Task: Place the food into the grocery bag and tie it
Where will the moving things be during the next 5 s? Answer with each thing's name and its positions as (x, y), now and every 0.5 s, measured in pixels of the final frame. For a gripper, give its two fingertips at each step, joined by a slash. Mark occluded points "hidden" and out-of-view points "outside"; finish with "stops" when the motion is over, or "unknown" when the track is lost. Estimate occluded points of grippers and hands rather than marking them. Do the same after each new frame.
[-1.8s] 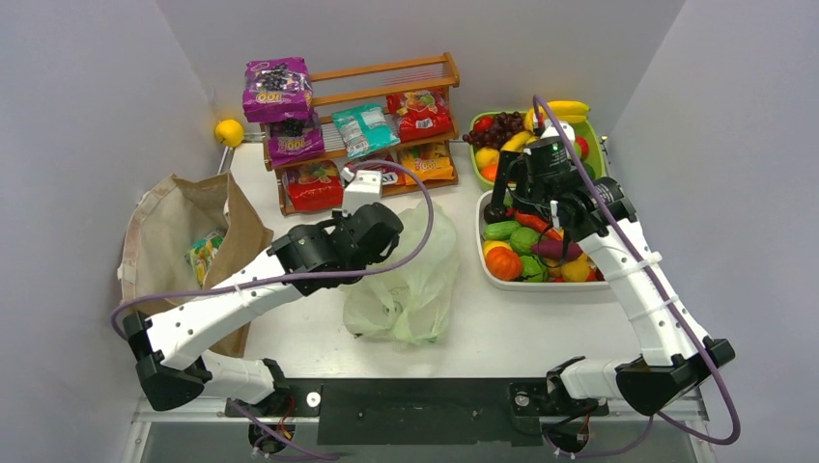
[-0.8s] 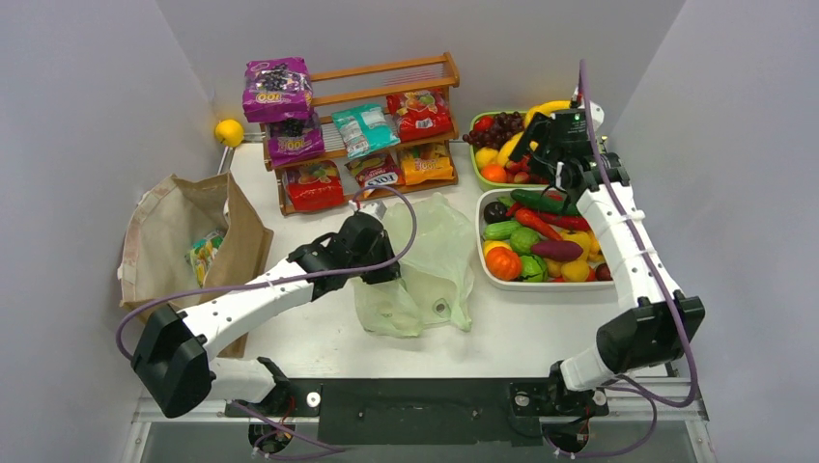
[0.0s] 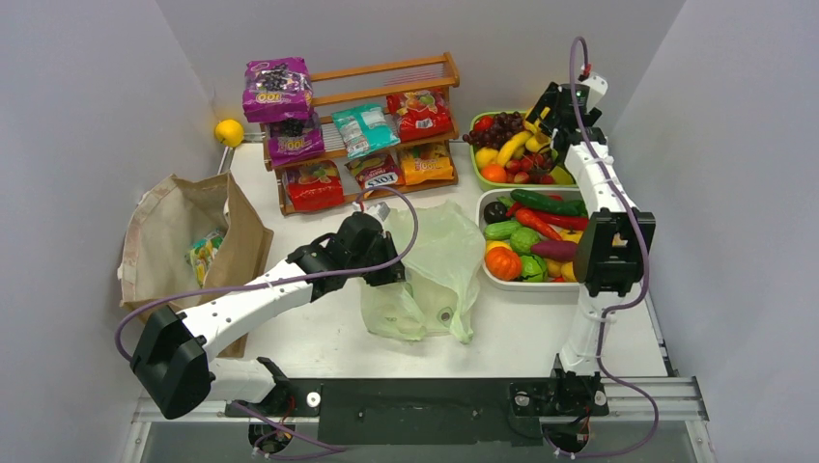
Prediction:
light green plastic bag: (422, 272) (422, 272) (421, 274) (418, 275) (417, 275) (416, 274) (417, 269) (421, 257) (421, 253) stops
yellow banana bunch: (557, 116) (557, 118) (556, 119) (556, 119) (560, 119) (554, 113) (514, 102) (464, 154) (434, 214) (396, 257) (378, 284)
robot's left gripper: (407, 276)/(409, 275) (408, 276)/(410, 276) (405, 278)/(407, 278) (402, 282)/(403, 282) (400, 281)/(402, 280) (399, 277)/(400, 277) (397, 261)/(399, 261) (402, 236)/(404, 235) (402, 234)/(404, 234) (393, 233)/(395, 232) (392, 228)/(394, 228)
robot's right gripper: (536, 115)/(564, 132) (540, 118)/(563, 131) (536, 123)/(551, 132) (536, 129)/(549, 136) (538, 130)/(541, 132) (533, 123)/(537, 125) (496, 108)/(500, 109) (455, 173)/(459, 173) (431, 236)/(434, 234) (403, 293)/(404, 288) (392, 309)/(392, 305)

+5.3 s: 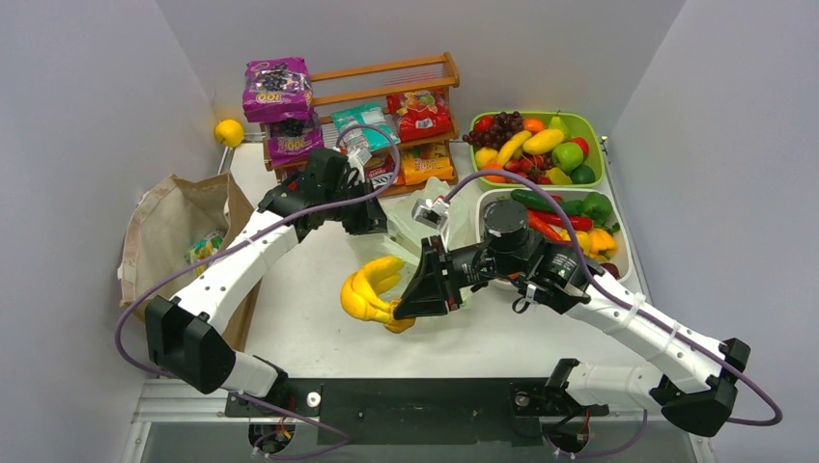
light green plastic bag: (415, 248) (413, 247) (411, 246) (409, 245) (406, 246) (414, 258) (426, 268) (418, 275) (415, 278) (416, 282) (417, 286)
yellow banana bunch: (376, 293) (379, 300) (383, 307) (384, 307) (389, 279) (419, 268) (424, 261) (408, 279) (409, 291) (412, 298) (413, 304)
robot's left gripper: (392, 229)/(393, 228) (394, 233)/(395, 232) (398, 235)/(399, 235) (402, 228)/(403, 228) (400, 229)/(401, 229) (392, 233)/(393, 232) (388, 240)/(389, 240) (390, 243)/(391, 242) (390, 246)/(391, 245) (386, 260)/(387, 259) (382, 282)/(383, 281)
robot's right gripper: (395, 312)/(395, 308) (421, 299)/(420, 296) (432, 286)/(431, 283) (403, 321)/(402, 318) (406, 282)/(406, 280) (433, 278)/(434, 276) (426, 271)/(429, 269) (405, 271)/(424, 264) (409, 262)/(431, 253) (444, 229)/(468, 225) (469, 208)/(498, 210)

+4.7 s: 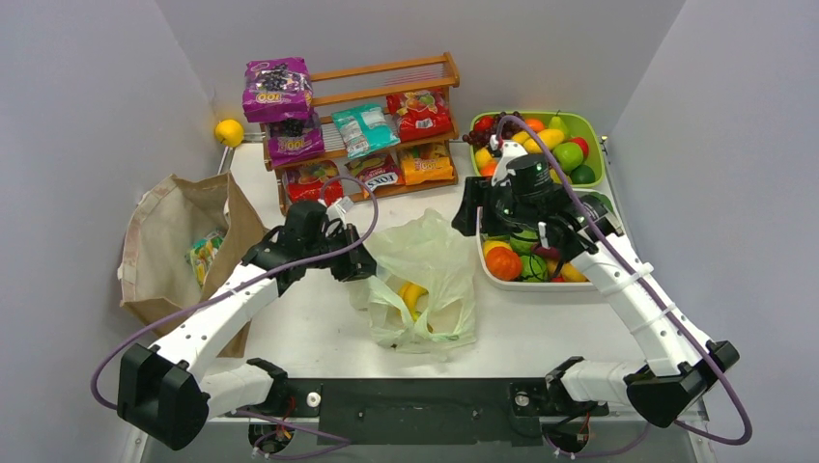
red lychee bunch: hidden hidden (527, 168) (527, 168) (527, 168) (527, 168) (526, 168) (526, 160) (513, 142) (470, 184) (440, 238)
robot's left gripper: (383, 272)/(384, 271) (384, 285)/(385, 284) (381, 291)/(382, 291) (376, 297)/(377, 297) (375, 302)/(376, 302) (375, 302)/(377, 301) (376, 302)/(377, 302) (375, 302)/(377, 302) (376, 301)/(377, 301) (378, 295)/(379, 295) (380, 288)/(381, 288)
robot's right gripper: (455, 223)/(481, 220) (486, 189)/(515, 195) (527, 152)/(552, 164) (545, 152)/(566, 166) (537, 162)/(555, 173) (534, 171)/(543, 176) (533, 171)/(537, 174) (536, 146)/(540, 149) (531, 127)/(535, 130) (494, 163)/(498, 165) (460, 228)/(465, 228)

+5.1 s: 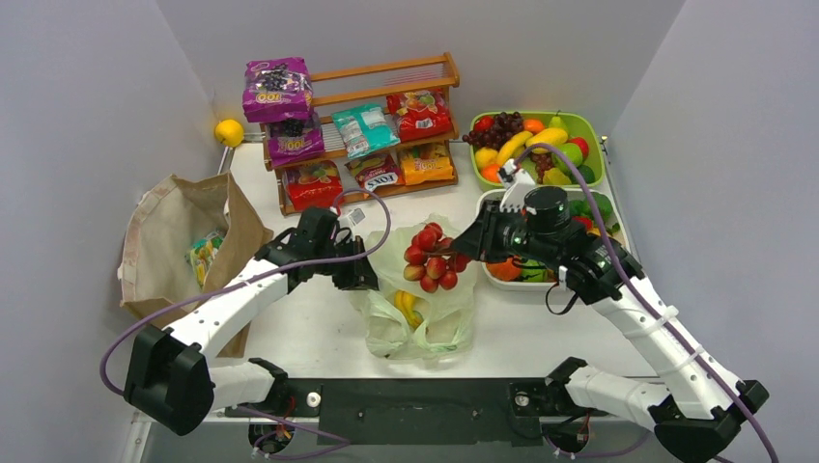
light green plastic bag: (418, 289) (415, 290) (412, 290) (411, 288) (403, 287) (396, 280) (387, 273) (390, 271) (393, 274) (394, 277) (395, 280)
red lychee bunch: (434, 257) (412, 300) (410, 297) (393, 308) (389, 286) (384, 276) (375, 271) (375, 283) (380, 289) (381, 291) (378, 296)
robot's left gripper: (381, 286)/(382, 286) (383, 277)/(384, 277) (389, 280)/(391, 280) (388, 274)/(389, 273) (381, 276)/(382, 275) (367, 271)/(369, 270) (360, 272)/(361, 271) (359, 279)/(361, 279) (365, 290)/(367, 290) (369, 293)/(370, 293) (375, 301)/(377, 301)
robot's right gripper: (451, 244)/(456, 244) (428, 286)/(432, 285) (419, 284)/(425, 284) (391, 292)/(396, 291) (395, 256)/(401, 256) (367, 248)/(373, 247) (351, 261)/(369, 255) (373, 270)/(403, 257) (441, 252)/(474, 241) (473, 270)/(506, 263) (496, 262)/(537, 262)

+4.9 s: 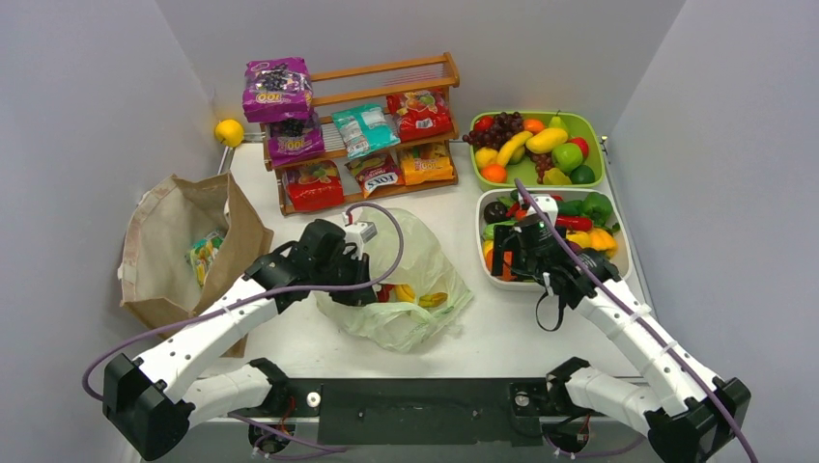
purple sweet potato: (557, 251) hidden (557, 251) (557, 251) (555, 249) (554, 249) (547, 247) (523, 235) (470, 251) (416, 278) (398, 291)
robot's left gripper: (375, 300)/(377, 301) (375, 305)/(376, 305) (370, 314)/(372, 315) (369, 316)/(371, 317) (368, 315)/(370, 316) (368, 315)/(369, 315) (368, 315)/(369, 315) (368, 315)/(369, 315) (368, 306)/(370, 307) (375, 292)/(377, 292) (376, 287)/(378, 288)
robot's right gripper: (497, 262)/(536, 262) (499, 257)/(540, 263) (540, 243)/(580, 261) (569, 235)/(601, 261) (563, 238)/(586, 259) (563, 240)/(578, 254) (556, 235)/(572, 248) (532, 223)/(550, 233) (479, 242)/(498, 248) (426, 266)/(446, 268) (385, 283)/(405, 282)

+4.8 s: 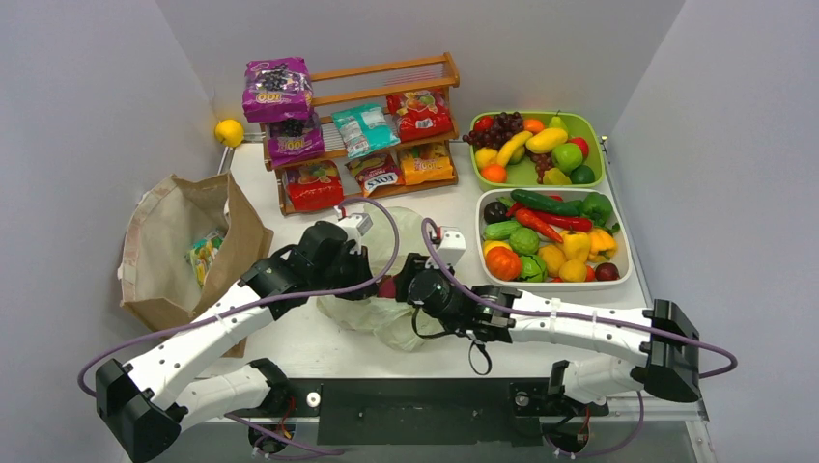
purple sweet potato: (398, 288) (400, 299) (401, 307) (401, 312) (399, 315) stops
robot's left gripper: (376, 289)/(378, 289) (373, 286)/(375, 286) (372, 284)/(374, 285) (370, 286)/(372, 287) (365, 291)/(367, 291) (359, 294)/(361, 295) (352, 302)/(353, 302) stops
robot's right gripper: (397, 278)/(417, 278) (377, 289)/(410, 286) (374, 292)/(413, 286) (388, 273)/(427, 268) (444, 245)/(482, 245) (513, 210)/(549, 224) (581, 203)/(612, 229) (596, 194)/(628, 222) (585, 203)/(615, 228) (588, 213)/(601, 224) (587, 208)/(601, 218)

